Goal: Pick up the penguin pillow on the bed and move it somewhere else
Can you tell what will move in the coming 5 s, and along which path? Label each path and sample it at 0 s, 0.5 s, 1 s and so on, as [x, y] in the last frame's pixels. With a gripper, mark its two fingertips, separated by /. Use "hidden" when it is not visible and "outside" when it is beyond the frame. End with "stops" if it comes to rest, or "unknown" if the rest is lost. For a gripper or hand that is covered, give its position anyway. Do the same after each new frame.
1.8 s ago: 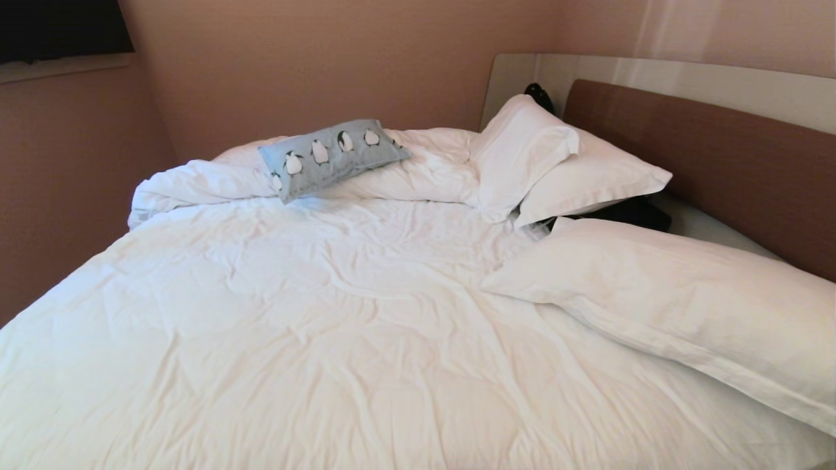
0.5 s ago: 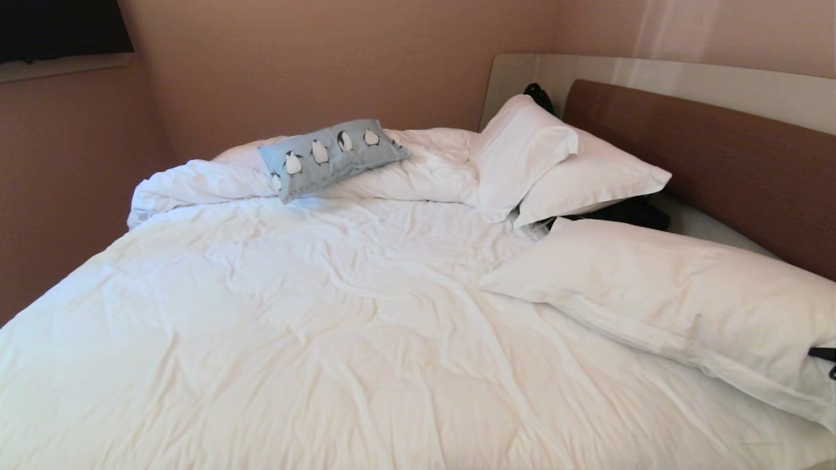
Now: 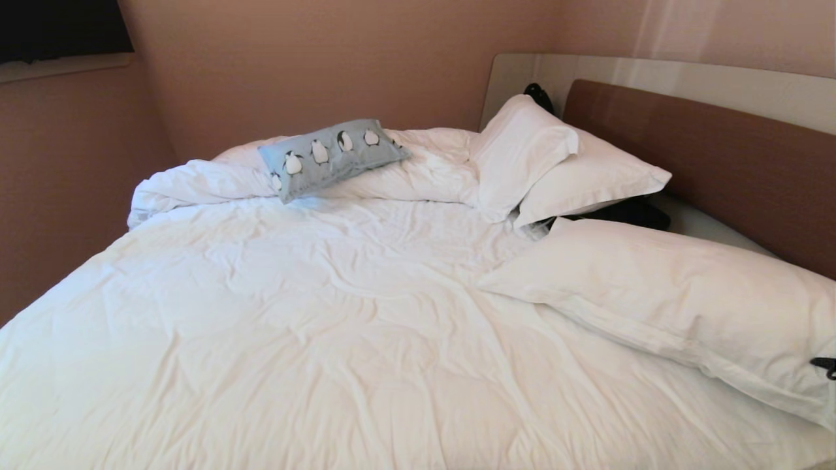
large white pillow: [699, 304] [696, 306] [691, 307] [681, 308] [666, 312] [658, 319] [663, 325] [663, 330] [660, 334] [657, 337] [661, 341]
robot's right gripper: [814, 335]/[824, 350] [813, 343]/[816, 347] [792, 340]/[795, 345] [751, 339]/[754, 343] [707, 341]/[710, 344] [694, 361]/[697, 363] [706, 370]/[710, 371] [713, 365]/[717, 366] [686, 381]/[688, 381] [664, 399]/[678, 398] [679, 392]/[705, 381]

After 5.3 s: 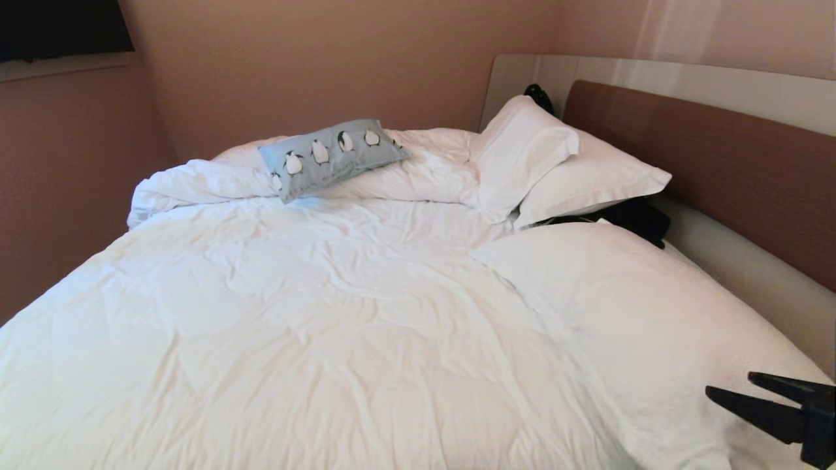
robot's right gripper: [709, 372]/[748, 356] [745, 312]/[802, 312] [722, 236]/[743, 241] [700, 224]/[700, 224] [679, 229]/[679, 229] [693, 176]/[693, 176] [680, 201]/[680, 201] [666, 247]/[676, 250] [658, 252]/[693, 263] [665, 248]/[709, 262] [649, 268]/[691, 280]

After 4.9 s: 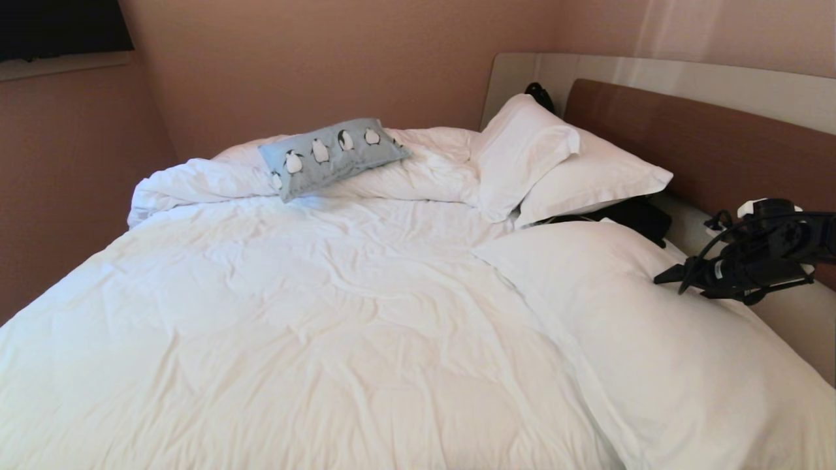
large white pillow: [667, 351] [665, 352] [663, 352] [662, 352] [662, 352] [662, 352] [662, 352] [664, 352] [667, 350] [673, 347] [683, 341]
robot's right gripper: [655, 261]/[698, 273] [642, 290]/[681, 298] [638, 309]/[679, 314] [639, 315]/[682, 318] [640, 317]/[681, 320] [649, 316]/[671, 317] [653, 306]/[667, 307] [657, 286]/[658, 286] [664, 269]/[664, 269] [671, 252]/[672, 252] [685, 234]/[686, 234]

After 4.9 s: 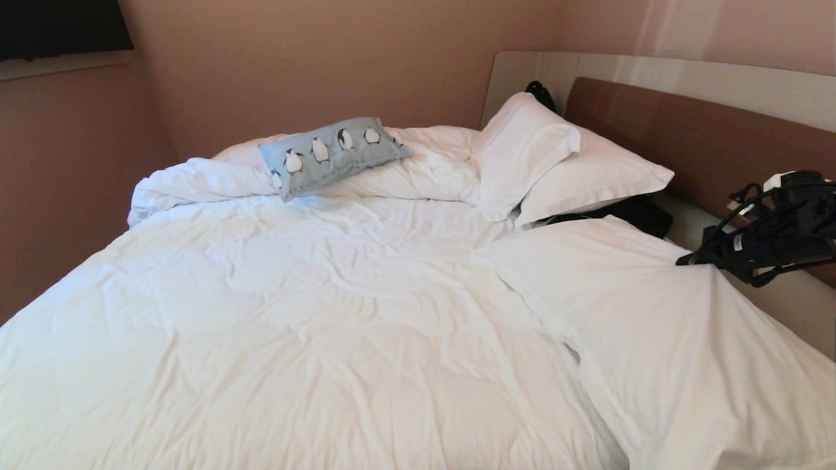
large white pillow: [679, 343] [694, 336] [706, 326] [717, 317] [719, 317] [713, 326] [707, 334] stops
robot's right gripper: [680, 240]/[680, 240] [700, 221]/[700, 221] [711, 211]/[712, 211] [738, 192]/[739, 192] [754, 180]/[755, 180] [745, 199]/[745, 200] [735, 204]/[740, 209] [708, 197]/[730, 216] [648, 222]/[682, 236] [661, 208]/[685, 214] [657, 217]/[658, 217]

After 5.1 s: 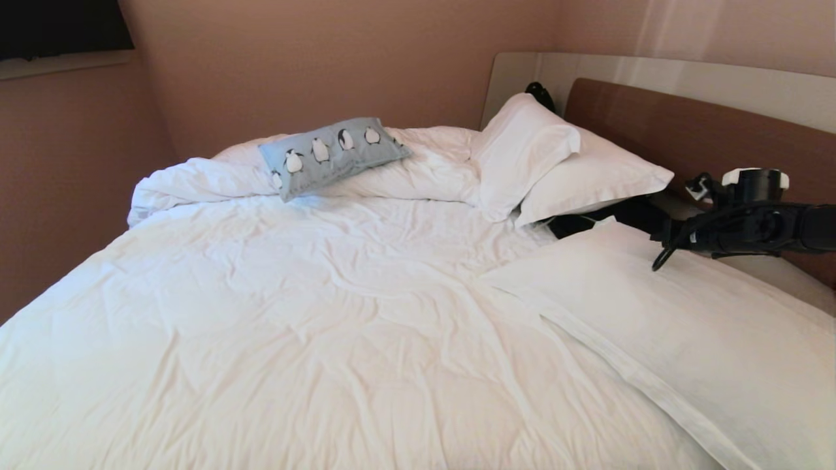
large white pillow: [705, 337] [705, 337] [705, 337] [706, 343] [707, 358] [708, 364] [702, 365] [693, 367] stops
robot's right gripper: [657, 215]/[657, 215] [677, 199]/[677, 199] [680, 200]/[681, 200] [680, 201]/[681, 201] [679, 202]/[679, 202] [679, 202]/[679, 202] [680, 201]/[680, 201] [681, 201]/[681, 201] [677, 208]/[677, 208] [656, 216]/[665, 216] [631, 247]/[656, 242]

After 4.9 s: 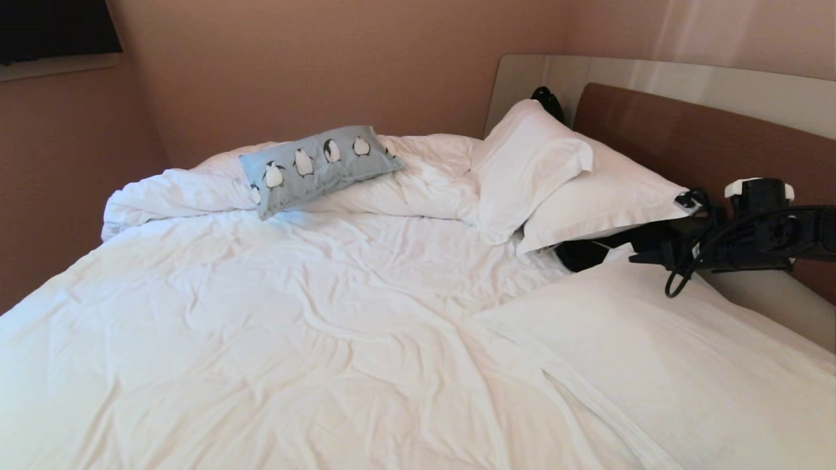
robot's right gripper: [634, 238]/[656, 235] [624, 276]/[650, 264] [616, 304]/[639, 283] [613, 327]/[631, 303] [610, 339]/[628, 313] [611, 343]/[628, 318] [616, 338]/[624, 325] [616, 333]/[625, 320] [623, 315]/[626, 311] [633, 289]/[633, 289] [639, 261]/[639, 260]

